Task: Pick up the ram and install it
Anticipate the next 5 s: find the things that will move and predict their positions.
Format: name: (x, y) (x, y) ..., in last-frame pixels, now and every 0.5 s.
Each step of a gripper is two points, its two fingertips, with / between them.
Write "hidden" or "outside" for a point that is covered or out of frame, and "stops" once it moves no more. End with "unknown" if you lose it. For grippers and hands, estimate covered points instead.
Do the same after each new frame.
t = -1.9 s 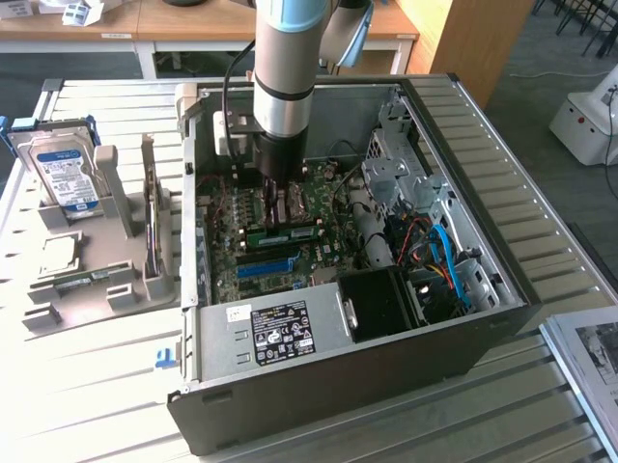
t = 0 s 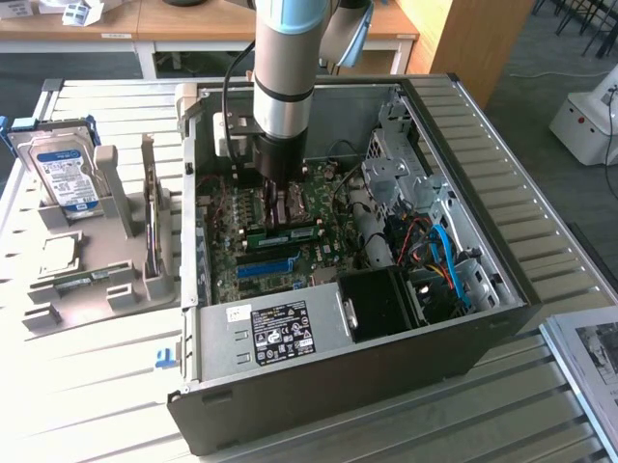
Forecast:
black robot gripper: (272, 235)/(272, 231) (272, 235)/(272, 231) (272, 235)/(272, 231) (272, 232)/(272, 229) (272, 228)/(272, 224) (273, 221)/(273, 217) (273, 214)/(273, 211) (273, 208)/(273, 204) (274, 201)/(274, 197) (274, 194)/(274, 190) (275, 189)/(275, 185)

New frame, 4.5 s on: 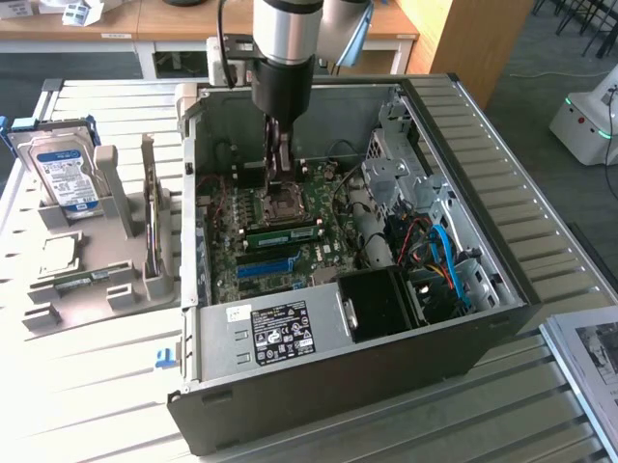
black robot gripper: (274, 194)/(274, 190) (275, 189)/(275, 185) (276, 187)/(276, 183) (278, 186)/(278, 182) (284, 186)/(284, 182) (289, 186)/(289, 182) (294, 185)/(294, 181) (297, 185)/(297, 181) (299, 184)/(299, 181) (299, 182)/(299, 179) (299, 178)/(299, 174)

